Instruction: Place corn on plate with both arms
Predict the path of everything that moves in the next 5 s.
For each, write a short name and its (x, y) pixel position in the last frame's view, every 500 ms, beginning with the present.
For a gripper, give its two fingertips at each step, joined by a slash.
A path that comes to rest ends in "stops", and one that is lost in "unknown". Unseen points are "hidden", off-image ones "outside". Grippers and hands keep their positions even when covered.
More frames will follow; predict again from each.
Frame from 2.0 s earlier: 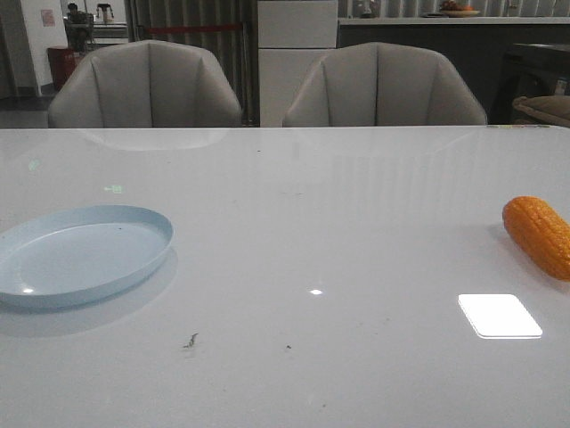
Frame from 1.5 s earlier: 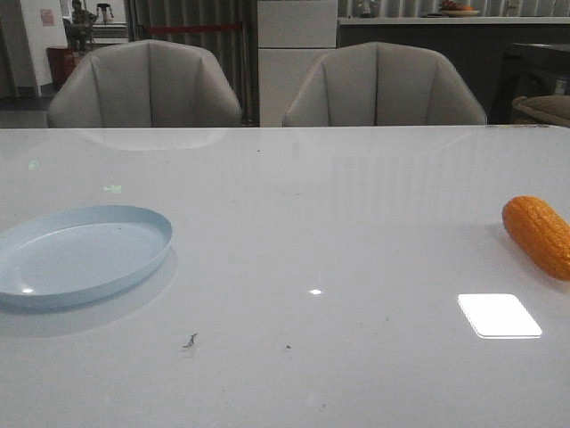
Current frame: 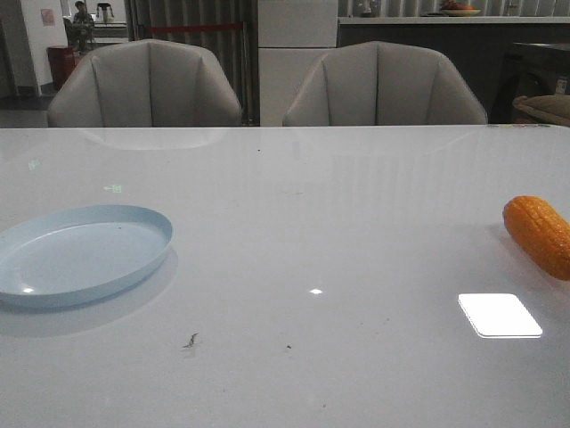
light blue plate: (77, 255) (77, 255) (77, 255) (88, 235) (115, 187) (165, 149) (258, 212) (284, 253) (287, 258) stops
robot's left gripper: outside outside outside/(10, 202) outside/(20, 260) outside/(7, 249) (96, 131)/(106, 127) (199, 206)/(208, 203) (206, 230)/(231, 225) (147, 31)/(169, 26) outside outside

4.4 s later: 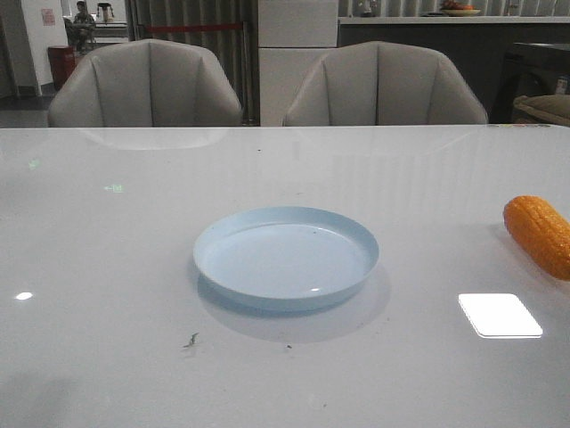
orange corn cob: (544, 238) (544, 238) (544, 238) (544, 238) (503, 221) (402, 178) (312, 167) (292, 217) (291, 228) (294, 235) (294, 248)
robot's right gripper: outside outside outside (535, 185)/outside (534, 211)/outside (458, 93)/(501, 93) (281, 135)/(322, 131) (268, 193)/(307, 187) (266, 193)/(308, 187) (269, 196)/(311, 190) (268, 182)/(320, 175)

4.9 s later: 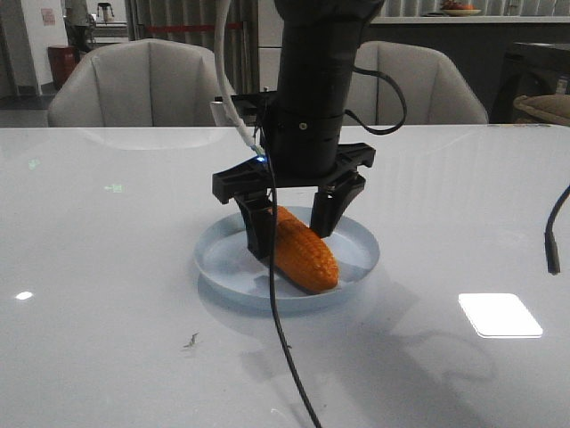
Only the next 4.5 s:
robot's right gripper: (266, 196)/(317, 188) outside outside stops

